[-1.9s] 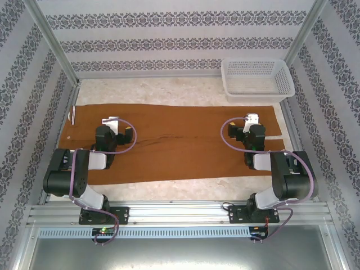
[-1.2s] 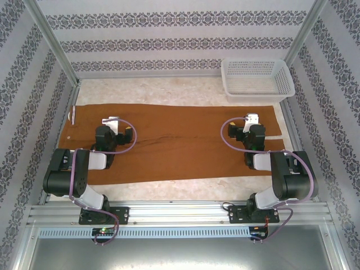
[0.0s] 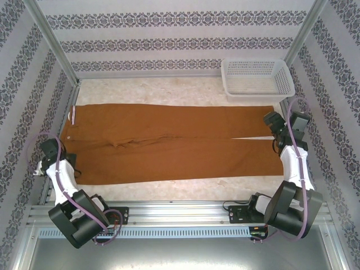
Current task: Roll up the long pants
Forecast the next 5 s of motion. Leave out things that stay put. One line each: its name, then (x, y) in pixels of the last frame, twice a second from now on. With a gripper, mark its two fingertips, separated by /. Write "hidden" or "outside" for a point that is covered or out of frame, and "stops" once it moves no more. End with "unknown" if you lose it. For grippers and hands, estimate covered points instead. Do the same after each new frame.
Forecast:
brown long pants: (170, 143) (169, 143) (168, 144) (168, 144) (168, 142) (165, 132) (169, 121) (169, 117) stops
robot's left gripper: (64, 184)/(68, 163) (68, 192)/(70, 172) (65, 173)/(65, 173) (65, 172)/(65, 171) (66, 169)/(66, 169) (67, 160)/(67, 160) (67, 131)/(67, 131) (76, 108)/(76, 108) (82, 107)/(82, 106) (84, 101)/(85, 98) (89, 104)/(90, 103)
robot's right gripper: (270, 118)/(280, 132) (273, 129)/(281, 144) (281, 156)/(285, 172) (268, 173)/(270, 188) (268, 183)/(268, 183) (280, 155)/(280, 155) (282, 129)/(282, 129) (280, 107)/(280, 107) (271, 104)/(271, 104) (269, 101)/(271, 103) (262, 103)/(263, 103)

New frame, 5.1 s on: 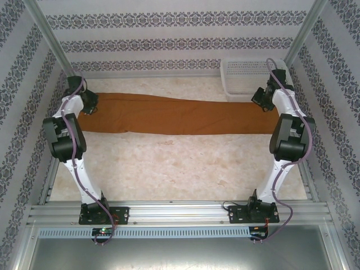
brown long pants: (170, 115) (169, 116) (168, 120) (168, 125) (167, 130) (167, 135) stops
robot's left gripper: (95, 104)/(95, 104) (97, 115)/(97, 115) (96, 121)/(96, 121) (96, 121)/(96, 121) (94, 130)/(94, 130) (89, 140)/(101, 124) (89, 135)/(101, 119) (92, 136)/(103, 121) stops
robot's right gripper: (258, 103)/(259, 103) (257, 116)/(257, 117) (259, 125)/(259, 125) (259, 125)/(260, 125) (261, 139)/(262, 139) (269, 122)/(285, 129) (276, 128)/(290, 134) (269, 133)/(275, 135) (267, 134)/(274, 135) (271, 132)/(283, 137) (276, 134)/(276, 134)

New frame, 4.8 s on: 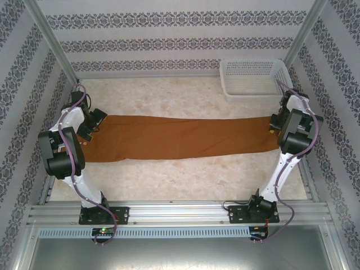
brown long pants: (166, 138) (166, 138) (170, 119) (151, 124) (150, 124) (164, 120) (182, 115) (177, 117) (156, 121) (142, 123) (137, 128)
robot's left gripper: (92, 136)/(103, 120) (94, 134)/(104, 118) (94, 124)/(105, 108) (104, 119)/(116, 104) (138, 112)/(138, 112) (161, 117)/(161, 117) (182, 114)/(182, 113) (173, 90)/(188, 81) (89, 77)/(89, 77) (84, 94)/(84, 94) (81, 104)/(96, 89)
robot's right gripper: (273, 134)/(278, 136) (275, 131)/(275, 131) (259, 79)/(259, 79) (208, 71)/(208, 71) (196, 67)/(196, 67) (230, 62)/(231, 62) (277, 54)/(277, 55) (252, 54)/(252, 55) (155, 70)/(155, 70) (115, 93)/(115, 94) (101, 97)/(107, 111)

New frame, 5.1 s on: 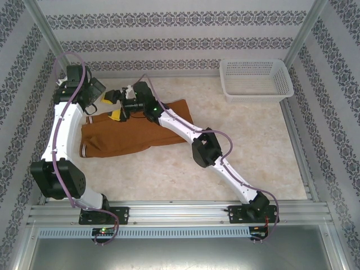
brown long pants: (136, 129) (140, 127) (143, 124) (149, 120) (162, 115) stops
robot's left gripper: (82, 105)/(97, 89) (122, 114)/(122, 114) (145, 116)/(146, 116) (163, 111)/(163, 111) (175, 108)/(176, 107) (157, 102)/(158, 102) (162, 109)/(163, 109) (171, 109)/(171, 109) (152, 109)/(169, 102) (135, 128)/(153, 120) (136, 133)/(153, 124)
robot's right gripper: (103, 100)/(109, 113) (164, 94)/(164, 94) (173, 126)/(173, 126) (173, 141)/(173, 141) (154, 149)/(158, 149) (187, 112)/(187, 112) (189, 131)/(189, 131) (165, 148)/(171, 146) (167, 141)/(182, 130) (173, 155)/(180, 141) (182, 159)/(185, 148)

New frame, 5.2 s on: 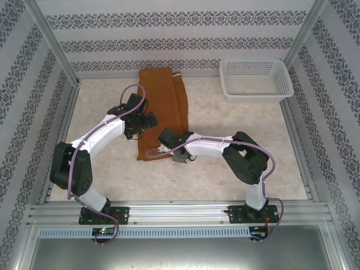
brown long pants: (163, 115) (160, 111) (161, 110) (161, 109) (161, 109) (161, 109) (160, 108) stops
robot's left gripper: (135, 133)/(153, 124) (132, 132)/(149, 120) (137, 154)/(150, 138) (145, 154)/(156, 138) (145, 150)/(155, 133) (144, 158)/(151, 139) (148, 143)/(151, 136) (145, 124)/(146, 123) (146, 128)/(146, 127) (142, 131)/(143, 129) (143, 129)/(144, 128)
robot's right gripper: (183, 153)/(183, 151) (174, 142)/(174, 141) (176, 145)/(176, 144) (178, 139)/(178, 138) (178, 138)/(178, 138) (177, 139)/(177, 138) (178, 138)/(178, 138) (176, 129)/(176, 128) (181, 132)/(187, 125) (166, 146)/(174, 133) (162, 143)/(165, 129)

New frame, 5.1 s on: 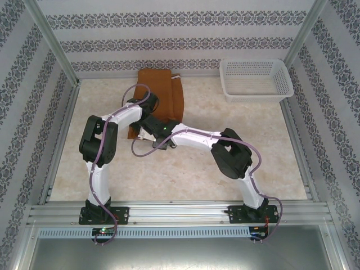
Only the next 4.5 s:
robot's left gripper: (143, 129)/(144, 128) (142, 129)/(154, 115) (131, 114)/(141, 97) (132, 125)/(143, 108) (142, 131)/(153, 114) (119, 131)/(129, 111) (139, 136)/(151, 120) (137, 146)/(146, 129) (136, 136)/(144, 118) (141, 124)/(142, 123)
robot's right gripper: (161, 142)/(164, 129) (165, 137)/(166, 134) (168, 136)/(168, 135) (168, 129)/(168, 129) (172, 130)/(173, 130) (170, 130)/(171, 130) (167, 130)/(167, 130) (167, 125)/(167, 125) stops

